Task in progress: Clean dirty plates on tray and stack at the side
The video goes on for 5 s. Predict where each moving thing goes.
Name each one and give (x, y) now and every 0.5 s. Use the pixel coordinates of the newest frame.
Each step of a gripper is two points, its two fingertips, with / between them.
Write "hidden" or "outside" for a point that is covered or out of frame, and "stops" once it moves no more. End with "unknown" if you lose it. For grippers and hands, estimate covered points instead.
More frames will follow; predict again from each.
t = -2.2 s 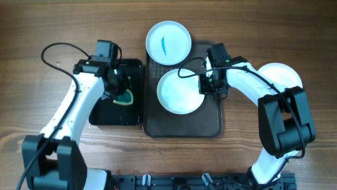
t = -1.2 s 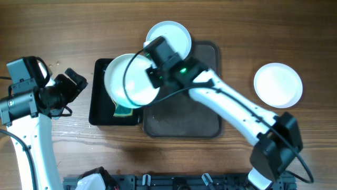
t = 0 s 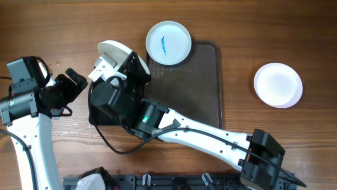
white plate: (124, 63) (124, 63) (149, 63) (238, 72) (276, 81) (278, 84) stops
pale blue plate: (168, 43) (168, 43) (168, 43) (168, 43) (168, 43) (168, 43) (169, 45) (177, 62) (185, 84) (179, 93) (179, 93)
robot's left gripper: (66, 101)/(85, 80) (66, 101)/(85, 80) (66, 101)/(85, 80) (66, 101)/(85, 80) (66, 101)/(85, 80) (66, 101)/(85, 80) (66, 101)/(85, 80) (66, 101)/(85, 80) (66, 101)/(85, 79) (82, 102)/(101, 85) (120, 111)/(126, 108)
robot's right gripper: (134, 53)/(134, 53) (134, 53)/(134, 52) (170, 49)/(170, 49) (289, 68)/(290, 68) (299, 101)/(301, 103) (240, 51)/(252, 53) (187, 48)/(200, 45) (194, 51)/(194, 51) (207, 91)/(207, 91) (206, 82)/(211, 82) (207, 79)/(213, 79)

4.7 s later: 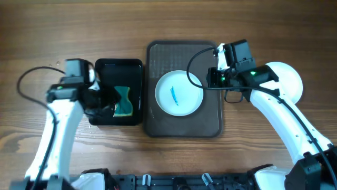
green and yellow sponge: (122, 101) (125, 101) (127, 102) (129, 103) (128, 104) (129, 101) (140, 84) (176, 89) (171, 94) (170, 93) (181, 96)
black water basin: (116, 92) (118, 92) (119, 93) (120, 93) (121, 94) (121, 96) stops
robot's left gripper: (104, 106)/(120, 97) (120, 115)/(132, 109) (118, 105)/(133, 98) (124, 98)/(126, 97) (125, 102)/(133, 100) (126, 104)/(127, 104) (139, 76)/(139, 76) (178, 86)/(178, 86) (166, 93)/(166, 93) (177, 85)/(177, 85) (185, 98)/(185, 98)
robot's right gripper: (207, 78)/(213, 78) (207, 79)/(213, 79) (207, 79)/(213, 79) (207, 79)/(213, 79) (207, 80)/(213, 80) (211, 78)/(216, 78) (200, 89)/(205, 88) (201, 90)/(201, 90) (196, 93)/(197, 93) stops

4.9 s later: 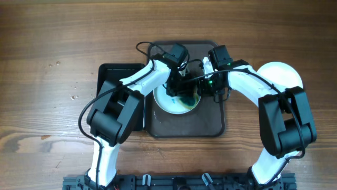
pale blue plate: (177, 91) (176, 94) (176, 94) (176, 94) (177, 93) (179, 93) (179, 93) (179, 93) (176, 88) (174, 83) (150, 75)
green and yellow sponge: (187, 96) (163, 97) (177, 97) (177, 97) (162, 97) (178, 88) (182, 99) (162, 97) (146, 100) (131, 104) (122, 106)
robot's left gripper: (193, 95)/(193, 95) (160, 95)/(161, 95) (179, 89)/(179, 89) (183, 102)/(183, 102) (158, 97)/(158, 97) (184, 90)/(184, 90) (184, 101)/(184, 101) (161, 95)/(161, 95) (123, 96)/(123, 96) (109, 111)/(129, 101) (63, 93)/(84, 72)
robot's right gripper: (199, 93)/(199, 93) (198, 93)/(198, 93) (198, 93)/(198, 93) (198, 93)/(198, 93) (198, 93)/(198, 93) (200, 92)/(200, 92) (200, 92)/(200, 92) (200, 92)/(200, 92) (200, 92)/(200, 92) (204, 96)/(204, 96) (174, 64)/(175, 64)

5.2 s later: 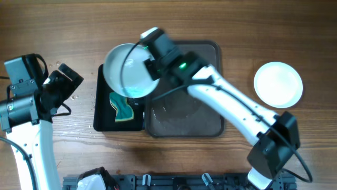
pale blue plate: (131, 71) (125, 67) (124, 66) (124, 66) (124, 66) (162, 64) (214, 61) (266, 58) (275, 81) (277, 85) (277, 85)
robot's right gripper: (154, 59)/(155, 58) (134, 54)/(134, 54) (136, 53)/(136, 53) (137, 54)/(137, 53) (137, 53)/(137, 53) (145, 58)/(146, 58) (208, 44)/(209, 44) (291, 72)/(291, 72) (285, 88)/(293, 98) (224, 97)/(245, 93) (224, 93)/(248, 83)

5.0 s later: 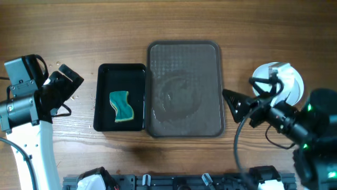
robot's left gripper: (58, 98)/(77, 75) (58, 98)/(77, 75) (58, 98)/(77, 75) (58, 98)/(77, 75) (78, 93)/(103, 79) (89, 101)/(113, 99) (98, 102)/(119, 100) stops
robot's right gripper: (224, 91)/(249, 80) (225, 115)/(251, 103) (221, 107)/(247, 95) stops

